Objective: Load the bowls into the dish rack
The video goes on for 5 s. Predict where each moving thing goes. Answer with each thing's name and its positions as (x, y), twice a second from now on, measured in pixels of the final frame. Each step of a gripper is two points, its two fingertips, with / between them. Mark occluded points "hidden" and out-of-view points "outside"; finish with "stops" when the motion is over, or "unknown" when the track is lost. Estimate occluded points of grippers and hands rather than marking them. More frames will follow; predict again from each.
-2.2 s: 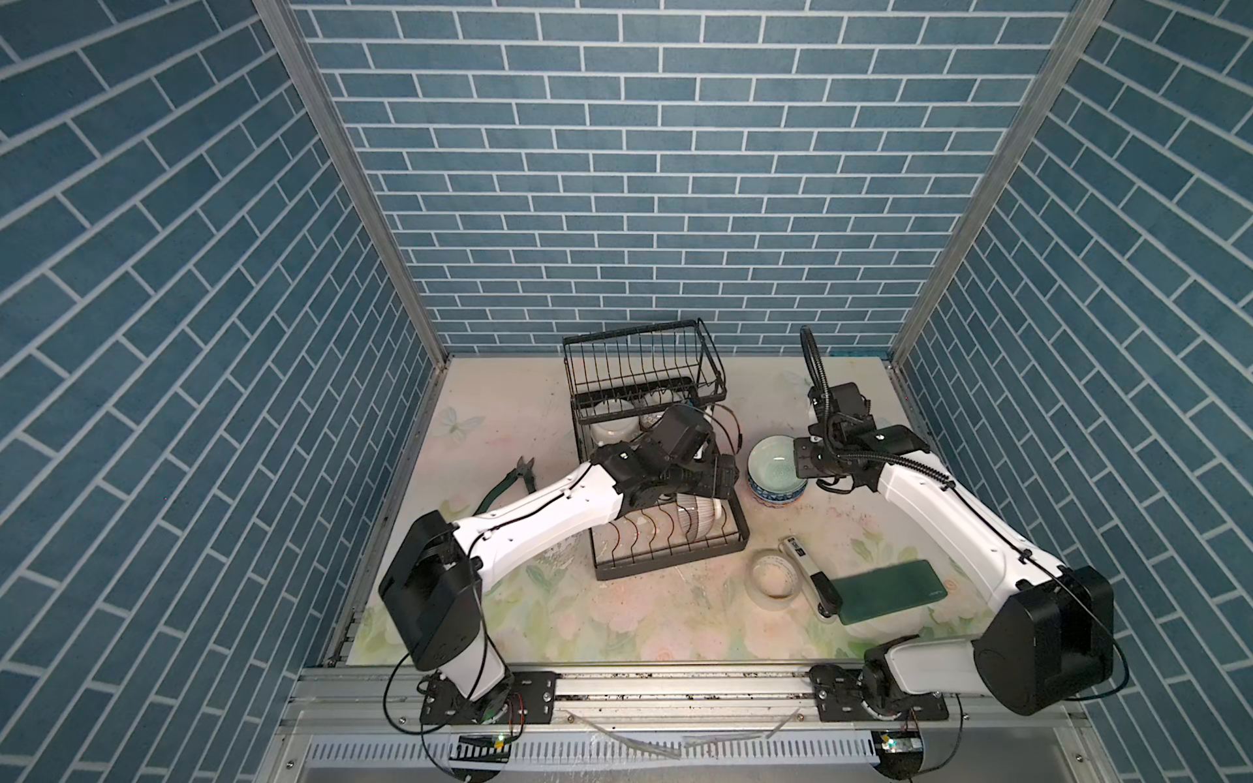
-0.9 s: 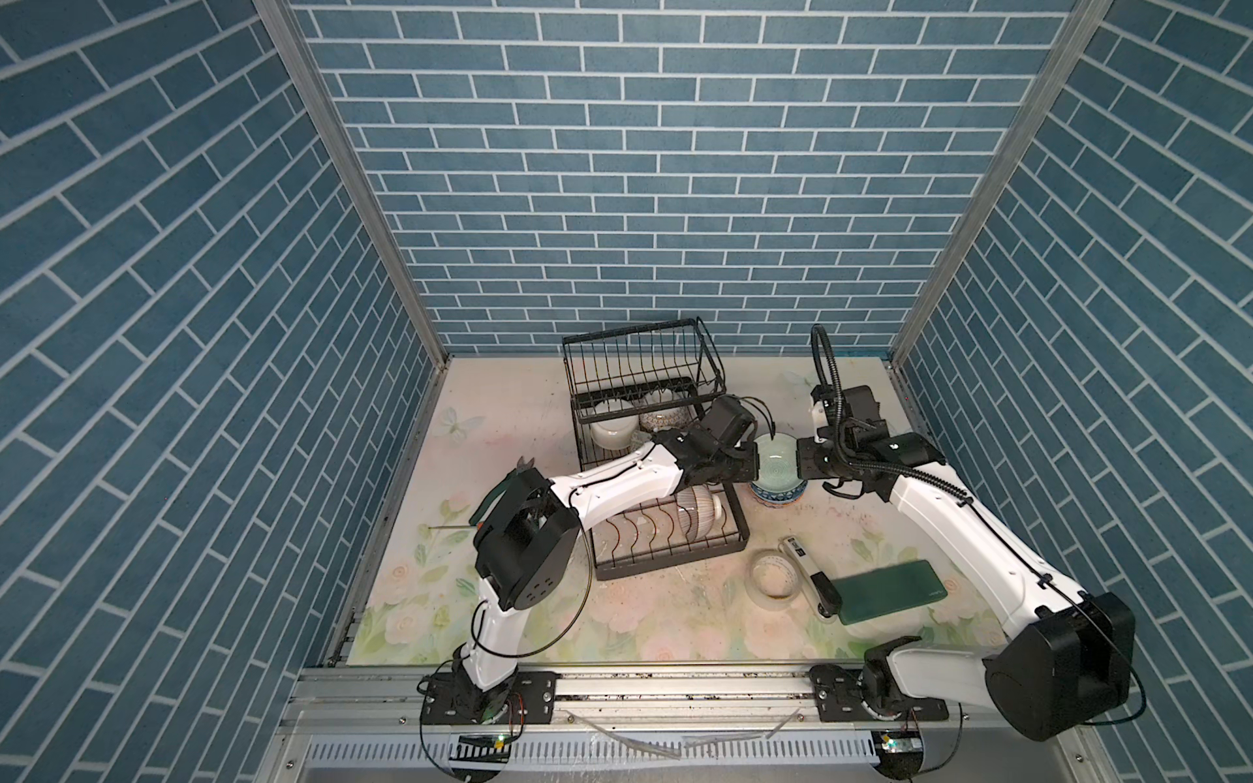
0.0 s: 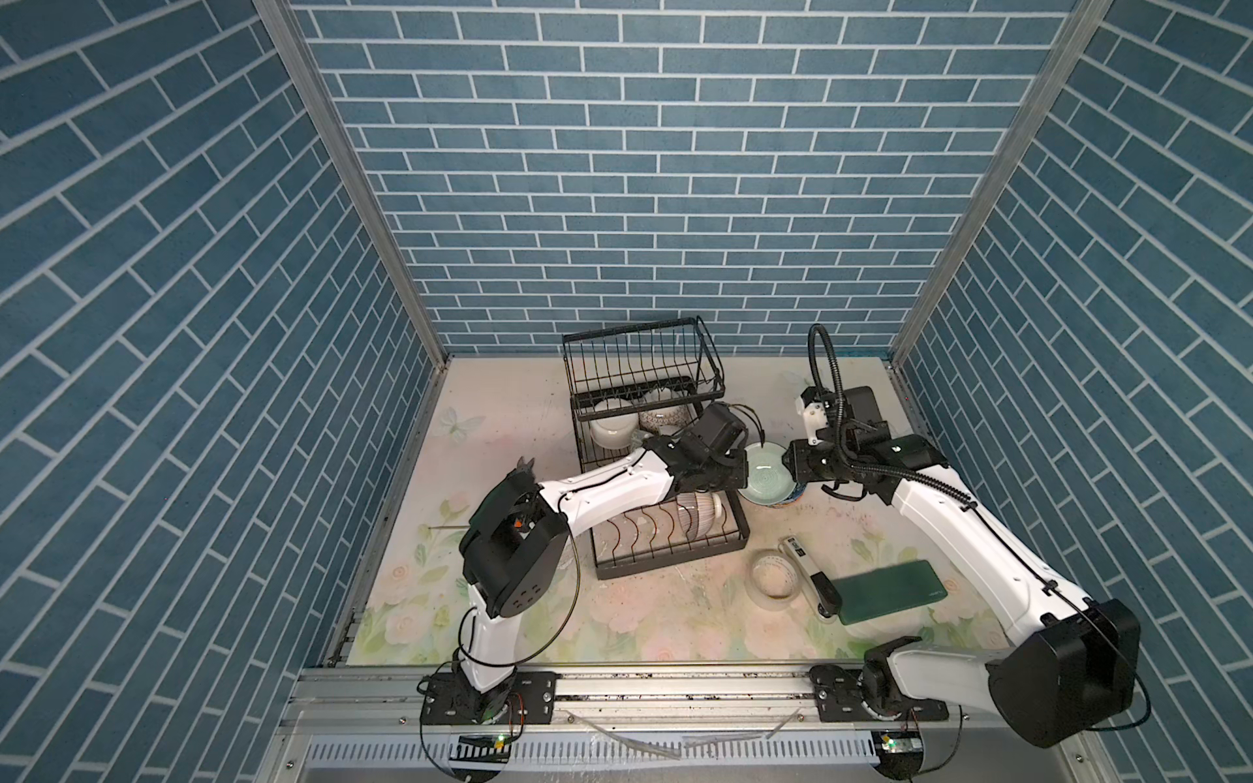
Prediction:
pale green bowl: (767, 472) (750, 473) (717, 482) (681, 494) (661, 495) (648, 497) hidden hidden hidden hidden hidden
robot's left gripper: (739, 471)/(743, 471) (728, 467)/(732, 467) (680, 474)/(684, 474) (643, 486)/(647, 487) (629, 489)/(633, 489) (617, 492)/(621, 492) (597, 495)/(621, 492) (562, 500)/(608, 491) (519, 518)/(567, 498) (519, 524)/(560, 498) (506, 515)/(545, 488)
robot's right gripper: (783, 460)/(797, 459) (765, 458)/(797, 454) (729, 459)/(759, 449) (697, 474)/(713, 466) (679, 474)/(688, 470) (668, 477)/(670, 475) (660, 478)/(663, 476) (666, 474)/(668, 472) stops

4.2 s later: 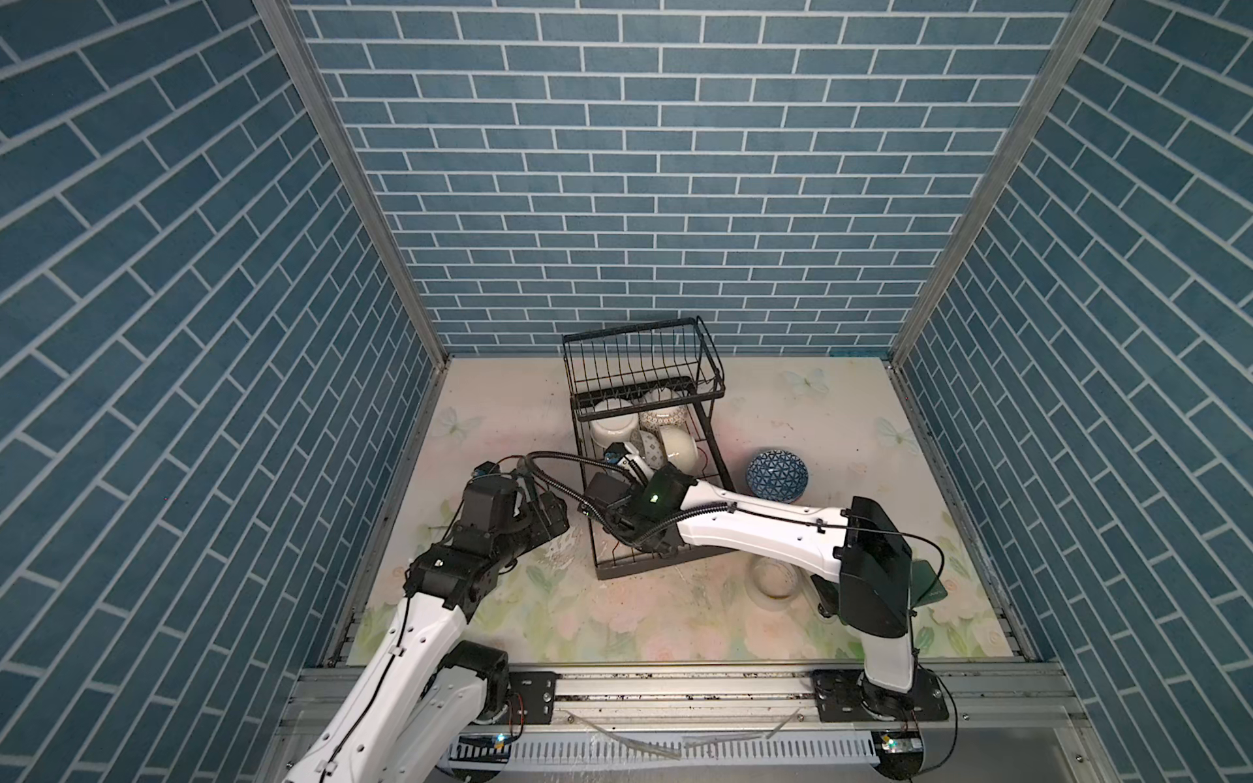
robot's right gripper: (670, 477)/(672, 475) (670, 472)/(672, 470) (674, 483)/(676, 481) (675, 488)/(677, 486) (670, 489)/(671, 487) (666, 492)/(667, 490) (663, 495)/(664, 493) (661, 499)/(663, 497) (654, 515)/(659, 510) (651, 534)/(663, 519) (649, 534)/(668, 511)

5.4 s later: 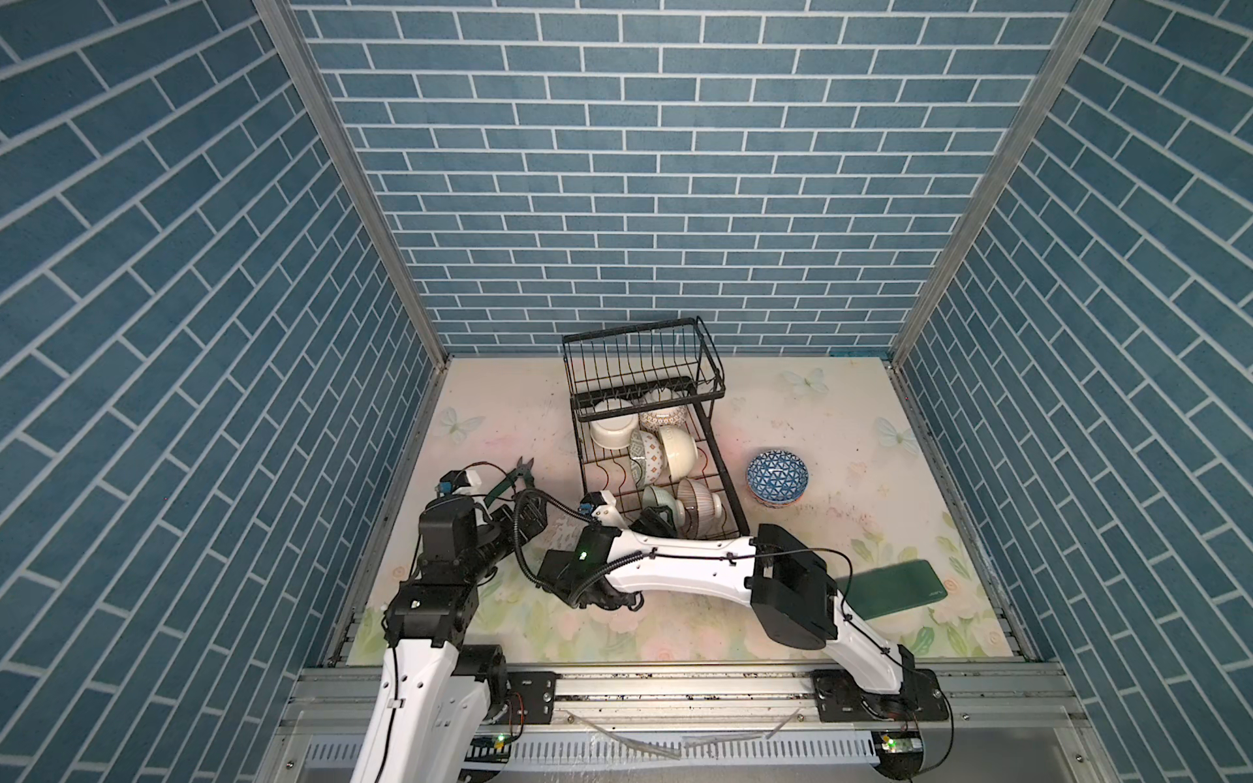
robot's left gripper: (507, 521)/(545, 495) (512, 507)/(550, 485) (511, 507)/(550, 485) (517, 506)/(555, 482) (536, 502)/(568, 480) (540, 511)/(570, 487) (545, 538)/(577, 511) (558, 556)/(593, 531) (572, 561)/(610, 539) stops
robot's right gripper: (644, 534)/(667, 510) (649, 513)/(678, 491) (670, 494)/(701, 475) (731, 471)/(768, 460) (769, 478)/(804, 476) (796, 477)/(823, 480) (797, 474)/(816, 477) (798, 476)/(811, 478) (801, 479)/(806, 480) (801, 477)/(804, 477) (808, 470)/(811, 471)

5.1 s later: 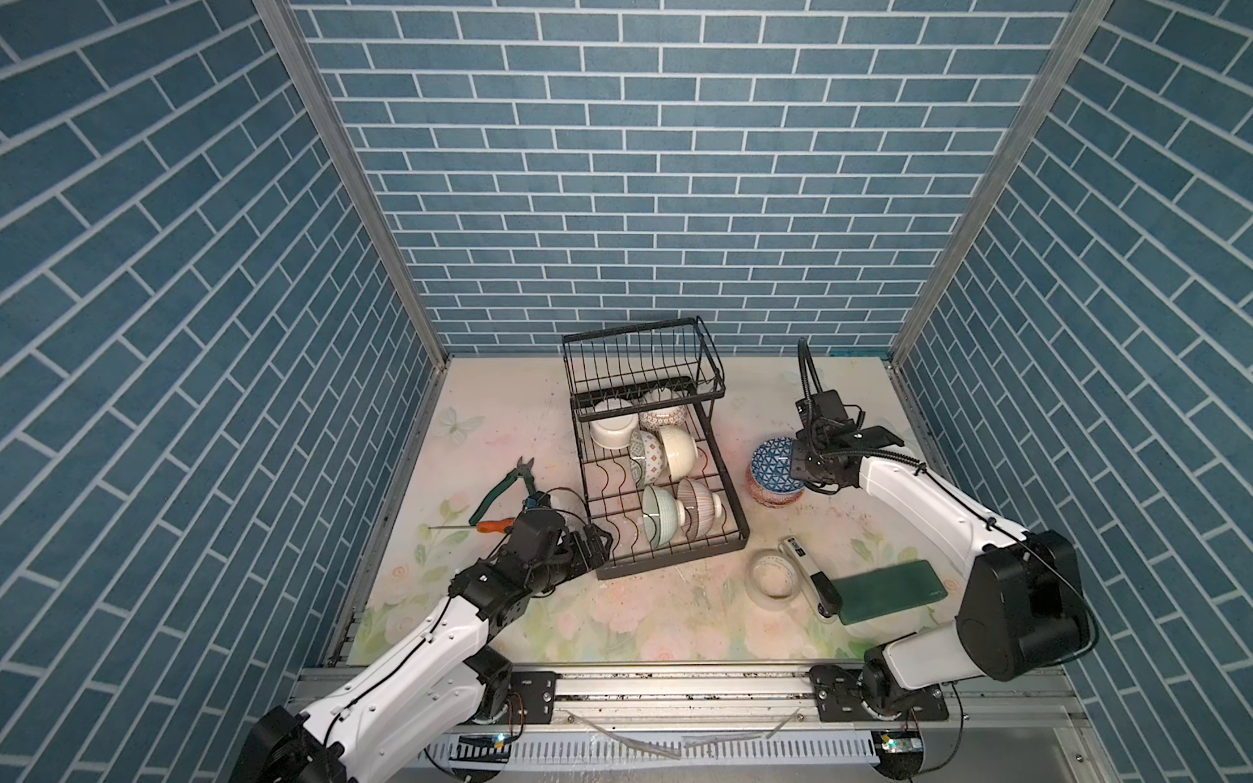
blue patterned bowl: (779, 464) (787, 458) (788, 460) (792, 461) (786, 462) (752, 459) (699, 462) (668, 466) hidden hidden hidden
robot's left gripper: (571, 557)/(611, 538) (582, 560)/(624, 545) (597, 555)/(640, 543) (619, 554)/(663, 544) (621, 544)/(665, 537) (585, 521)/(630, 509) (553, 525)/(594, 505) (542, 535)/(578, 510) (539, 534)/(573, 508) stops
robot's right gripper: (810, 466)/(812, 467) (819, 461)/(821, 462) (820, 462)/(823, 462) (824, 461)/(827, 461) (820, 467)/(824, 467) (791, 443)/(794, 443) (732, 441)/(735, 440) (683, 444)/(685, 442) (659, 443)/(660, 441) (643, 443)/(644, 441) (637, 443)/(638, 441)

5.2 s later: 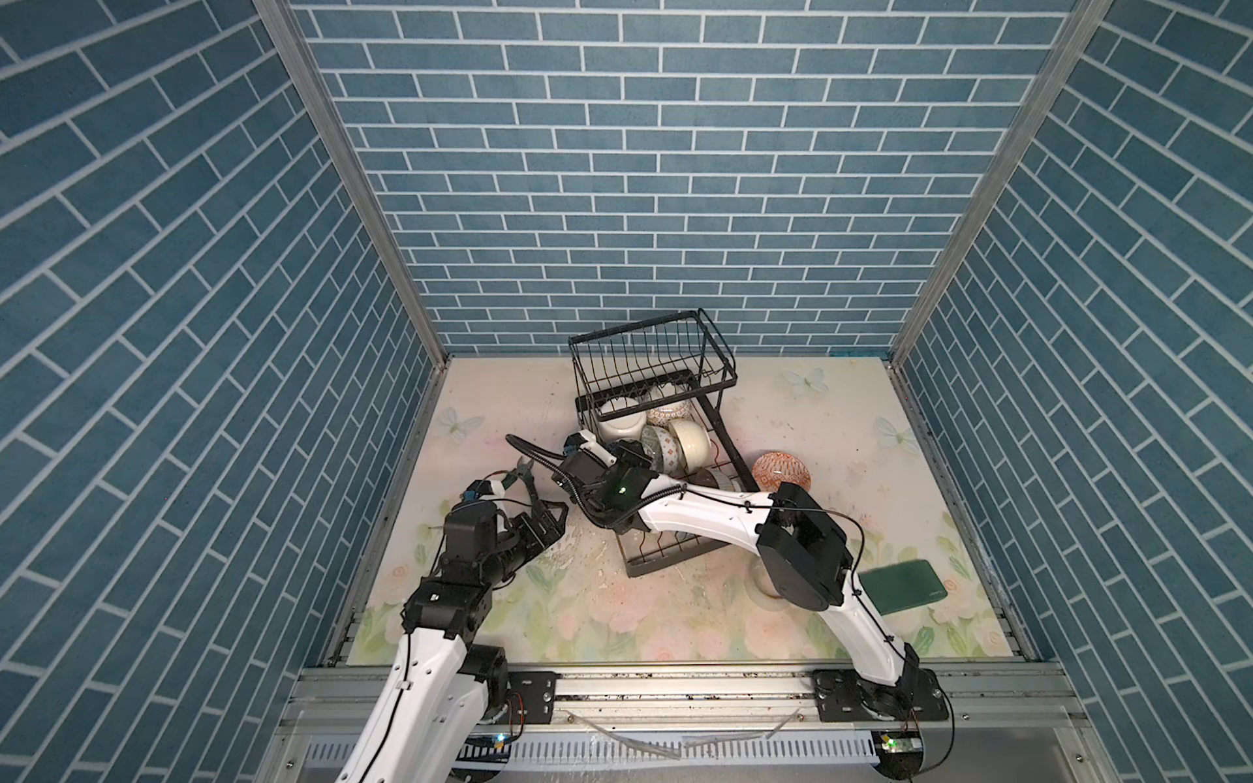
robot's left gripper: (532, 533)/(566, 507) (532, 533)/(566, 507) (532, 533)/(566, 507) (533, 535)/(566, 509) (533, 537)/(566, 511) (533, 538)/(566, 512) (533, 539)/(567, 512) (535, 538)/(568, 512) (545, 534)/(578, 511) (559, 531)/(593, 511) (584, 532)/(619, 515)
robot's right gripper: (636, 444)/(637, 442) (635, 435)/(636, 433) (631, 435)/(632, 433) (630, 439)/(631, 437) (619, 447)/(621, 442) (612, 457)/(620, 441) (612, 462)/(627, 438) (622, 468)/(645, 444) (657, 481)/(682, 462) (726, 464)/(753, 456) (784, 475)/(812, 476)

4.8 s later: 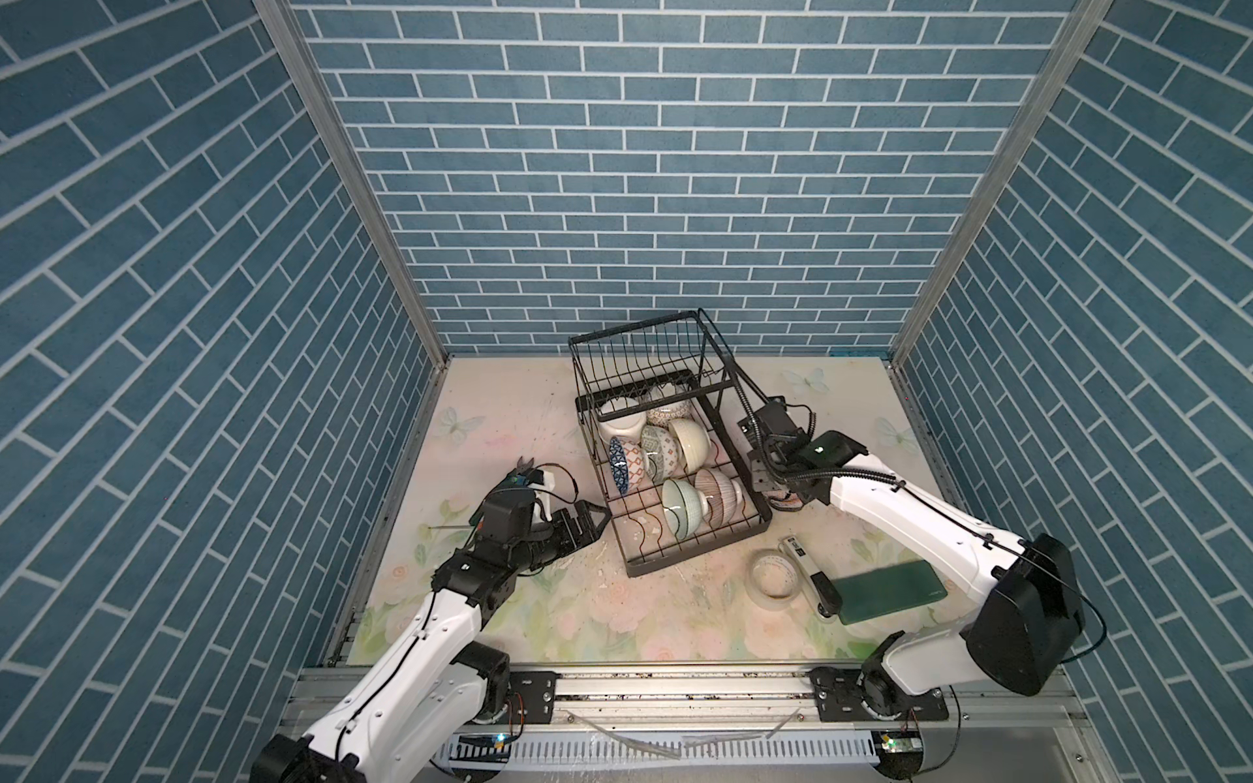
orange patterned bowl: (781, 478) (781, 478) (781, 478) (781, 477) (783, 474) (793, 472) (766, 457) hidden hidden hidden hidden
robot's left gripper: (576, 532)/(610, 513) (585, 529)/(620, 512) (583, 529)/(618, 511) (582, 530)/(618, 512) (582, 532)/(618, 514) (582, 531)/(619, 514) (577, 527)/(614, 510) (565, 527)/(601, 509) (554, 531)/(590, 511) (538, 536)/(573, 513) (532, 540)/(567, 515)
robot's right gripper: (762, 466)/(790, 464) (798, 483)/(823, 487) (802, 487)/(818, 491) (803, 489)/(808, 491) (807, 482)/(809, 482) (828, 478)/(831, 478) (805, 449)/(808, 448) (754, 429)/(757, 428) (691, 443)/(693, 442) (663, 461)/(664, 460) (661, 487)/(662, 485)

